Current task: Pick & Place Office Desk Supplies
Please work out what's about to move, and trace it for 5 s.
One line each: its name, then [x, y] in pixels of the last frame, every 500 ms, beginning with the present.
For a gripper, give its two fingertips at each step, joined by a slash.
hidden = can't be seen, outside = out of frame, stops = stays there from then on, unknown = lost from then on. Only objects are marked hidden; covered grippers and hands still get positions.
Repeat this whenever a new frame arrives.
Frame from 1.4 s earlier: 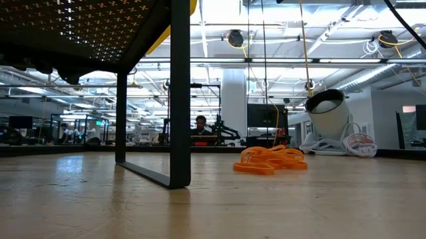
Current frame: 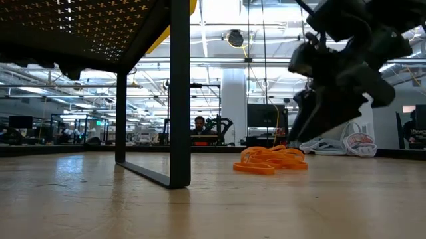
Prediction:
orange rubber band: [285, 154] [285, 143] [286, 133] [270, 91] [235, 33] [218, 9] [211, 3] [207, 2] [204, 1] hidden hidden
robot's left gripper: [108, 61]/[97, 49] [109, 43]/[96, 26] [108, 40]/[96, 22] [112, 31]/[103, 10] [154, 21]/[154, 9] [203, 6]/outside [213, 7]/outside [215, 3]/[216, 2] outside outside outside
robot's right gripper: [299, 138]/[291, 137] [302, 157]/[295, 155] [296, 154]/[296, 154] [255, 66]/[255, 66] [228, 11]/[228, 11] outside outside outside outside outside/[261, 5] outside/[262, 4]

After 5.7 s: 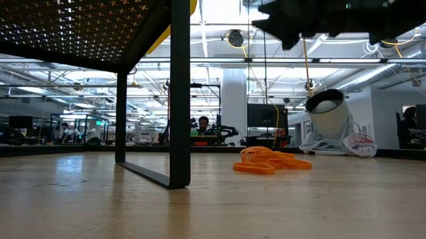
robot's left gripper: outside outside outside outside outside outside outside outside outside [137, 4]/outside [141, 6]/outside
robot's right gripper: [258, 10]/[253, 22] [262, 129]/[251, 128] [296, 164]/[281, 159] [290, 164]/[286, 163] [280, 140]/[279, 140] [282, 143]/[281, 143] [289, 156]/[281, 155] [286, 155]/[282, 154] [283, 145]/[283, 145] [282, 134]/[282, 134] [284, 141]/[279, 142]

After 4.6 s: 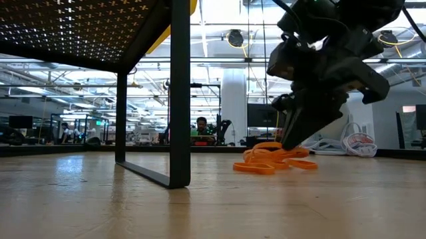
orange rubber band: [276, 155] [276, 157] [274, 159] [274, 159] [270, 161] [269, 162] [264, 145] [260, 128] [259, 97] [221, 32] [231, 1]
robot's left gripper: [139, 6]/outside [141, 6]/outside [141, 5]/outside [141, 5]/outside [141, 5]/outside [141, 4]/outside [141, 4]/outside [141, 4]/outside [141, 4]/outside outside outside
robot's right gripper: [286, 144]/[286, 144] [288, 149]/[280, 150] [288, 150]/[279, 152] [289, 154]/[286, 155] [282, 154]/[274, 156] [277, 160]/[269, 162] [273, 161]/[272, 161] [267, 142]/[267, 142] [251, 83]/[251, 83] [213, 15]/[213, 15] outside

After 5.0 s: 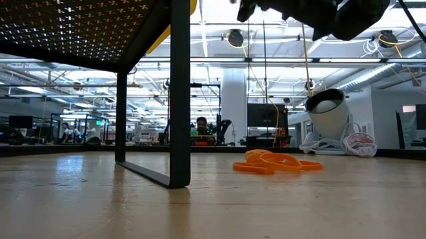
robot's left gripper: outside outside outside outside outside outside outside outside [152, 7]/outside [142, 7]/outside outside
robot's right gripper: outside outside outside outside outside outside outside outside outside outside [264, 23]/[255, 38]

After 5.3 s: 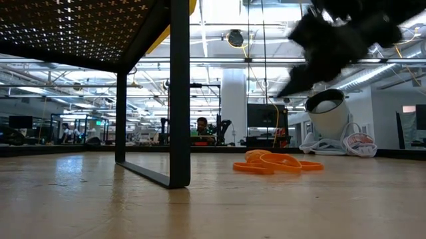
orange rubber band: [305, 165] [305, 165] [306, 166] [296, 129] [273, 52] [252, 13] [235, 4] [221, 0] [220, 1] [219, 2] hidden
robot's right gripper: [283, 90]/[275, 96] [301, 166]/[292, 161] [303, 169]/[300, 167] [299, 139]/[299, 139] [262, 41]/[262, 41] [246, 3]/[246, 3] outside outside outside outside outside

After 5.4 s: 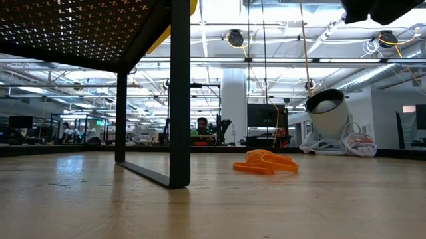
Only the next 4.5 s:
yellow plastic bin: [163, 20] [163, 20] [163, 20] [163, 20] [163, 20] [163, 19] [170, 20] [180, 21] stops

